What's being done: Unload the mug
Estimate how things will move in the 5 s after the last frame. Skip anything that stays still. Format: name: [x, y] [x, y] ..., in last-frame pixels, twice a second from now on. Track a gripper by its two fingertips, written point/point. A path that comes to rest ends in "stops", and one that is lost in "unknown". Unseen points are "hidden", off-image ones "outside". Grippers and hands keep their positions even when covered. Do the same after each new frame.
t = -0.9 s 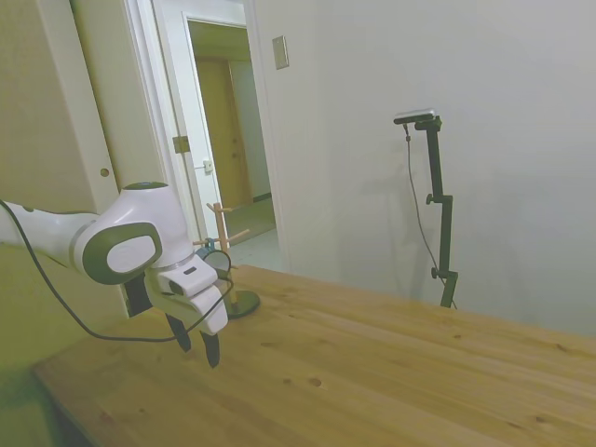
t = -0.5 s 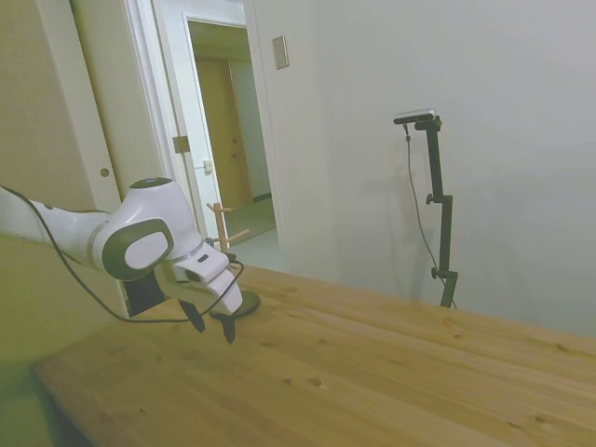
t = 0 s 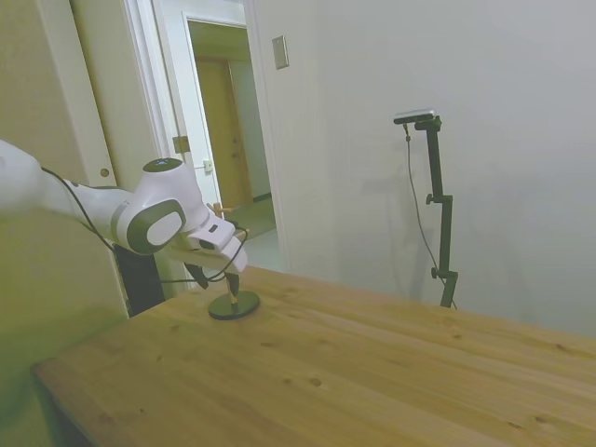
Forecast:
blue mug: [213, 264] [213, 264] [213, 264] [213, 264] [213, 264] [212, 264] [212, 264] [210, 263] [209, 263] [204, 260] [193, 261]
gripper: [236, 293]/[208, 286] [230, 279]/[201, 274] [229, 272]/[199, 268] [221, 269]/[192, 266] [219, 271]/[189, 269] [213, 269]/[188, 268] [207, 268]/[193, 267] [199, 267]/[196, 267] [196, 266]/[196, 266] [192, 260]/[192, 260] [181, 260]/[181, 260]

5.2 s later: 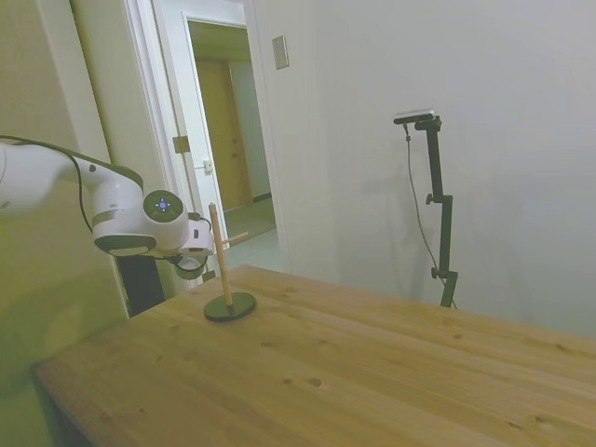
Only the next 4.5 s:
blue mug: [188, 262] [175, 260] [163, 265] [181, 281] [199, 298] [282, 314] [325, 337] [334, 356] stops
gripper: [176, 261]/[176, 261] [162, 260]/[162, 260] [149, 263]/[149, 263] [159, 286]/[159, 286] [179, 293]/[179, 293] [278, 311]/[278, 311] [314, 336]/[314, 336] [319, 352]/[319, 352] [314, 355]/[314, 355] [322, 365]/[309, 360]

